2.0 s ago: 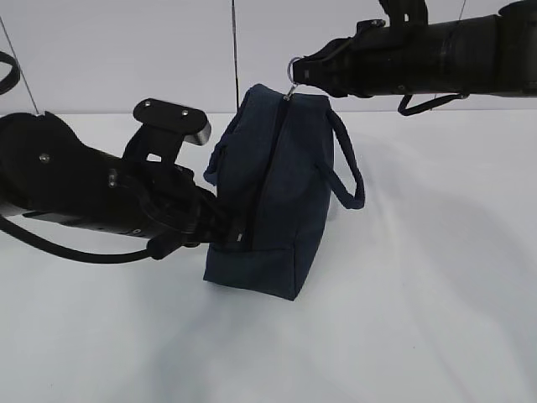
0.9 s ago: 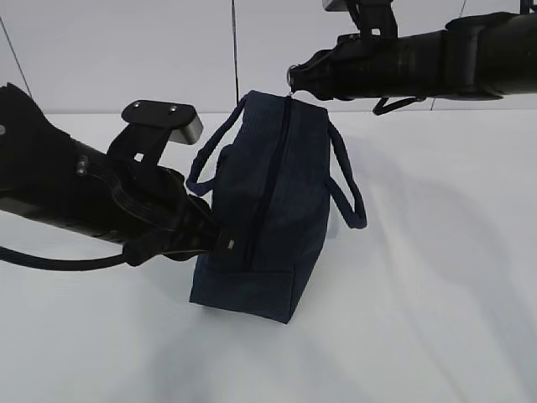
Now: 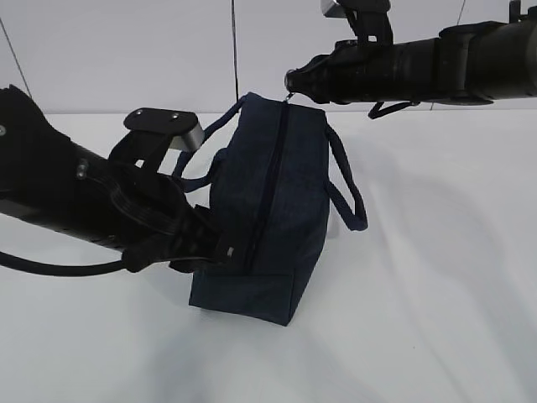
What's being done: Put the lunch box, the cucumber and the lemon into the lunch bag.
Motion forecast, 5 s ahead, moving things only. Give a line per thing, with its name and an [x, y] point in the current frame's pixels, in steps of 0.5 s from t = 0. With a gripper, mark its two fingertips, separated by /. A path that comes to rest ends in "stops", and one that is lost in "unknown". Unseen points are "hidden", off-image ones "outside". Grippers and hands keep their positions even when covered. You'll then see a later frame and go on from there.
dark blue lunch bag: [264, 207] [263, 207] [262, 207] [261, 207] [261, 207] [252, 207] [237, 190] [222, 168] [242, 154] [223, 140] [215, 136]
robot's left gripper: [224, 253]/[242, 260] [152, 204]/[183, 210] [115, 72]/[145, 73] [193, 107]/[221, 105] [220, 135]/[247, 135] [228, 158]/[250, 158] [232, 132]/[232, 132] [225, 114]/[225, 114] [254, 94]/[254, 94] [248, 50]/[248, 50] [236, 42]/[236, 42]
robot's right gripper: [282, 86]/[283, 86] [280, 85]/[280, 85] [279, 85]/[280, 85] [279, 85]/[279, 85] [279, 85]/[279, 85] [278, 85]/[279, 85] [279, 85]/[280, 85] [290, 78]/[290, 78] [308, 72]/[308, 72] [295, 75]/[296, 75] [285, 78]/[285, 78]

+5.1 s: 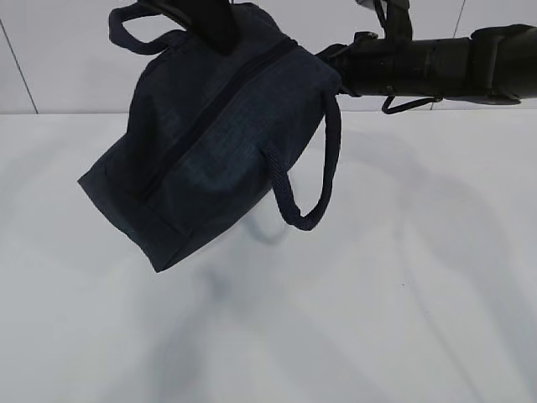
dark blue lunch bag: [214, 136] [231, 166] [293, 169] [280, 173] [272, 175] [278, 173] stops
robot's left gripper: [234, 43]/[234, 43] [244, 89]/[244, 89] [309, 93]/[309, 93] [282, 124]/[283, 124] [227, 109]/[254, 103] outside outside outside outside stops
robot's right gripper: [286, 74]/[287, 74] outside outside outside outside outside outside stops

